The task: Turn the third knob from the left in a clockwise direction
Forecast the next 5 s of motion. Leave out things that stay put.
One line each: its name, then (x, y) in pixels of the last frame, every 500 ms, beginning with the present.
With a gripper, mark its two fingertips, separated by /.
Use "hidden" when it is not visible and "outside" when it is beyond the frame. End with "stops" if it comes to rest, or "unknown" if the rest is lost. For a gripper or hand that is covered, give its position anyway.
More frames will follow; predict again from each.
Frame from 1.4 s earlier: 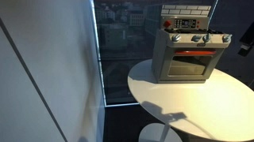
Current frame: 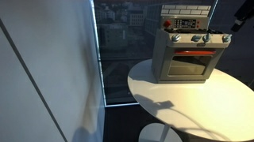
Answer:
gripper: outside/(235, 32) (249, 17)/(228, 18) (247, 15)/(225, 15) (244, 17)/(223, 16) (245, 20)/(223, 19) (242, 30)/(222, 29) (233, 36)/(214, 36) (228, 36)/(210, 35) (224, 37)/(210, 36) (222, 37)/(211, 36) (220, 37)/(211, 36)

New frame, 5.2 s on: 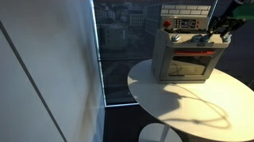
gripper: (221, 37)/(210, 36) (222, 37)/(207, 36) (221, 36)/(207, 36) (220, 36)/(206, 35) (218, 36)/(206, 35) (218, 36)/(207, 36) (215, 36)/(207, 36) (212, 36)/(207, 36) stops

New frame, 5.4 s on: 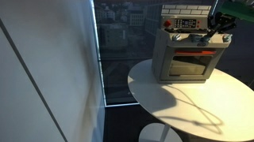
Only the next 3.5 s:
gripper: (210, 36)/(208, 36) (210, 37)/(208, 36) (210, 37)/(208, 36) (216, 35)/(212, 32) (234, 33)/(218, 26) (251, 32)/(228, 26) outside/(244, 28) outside

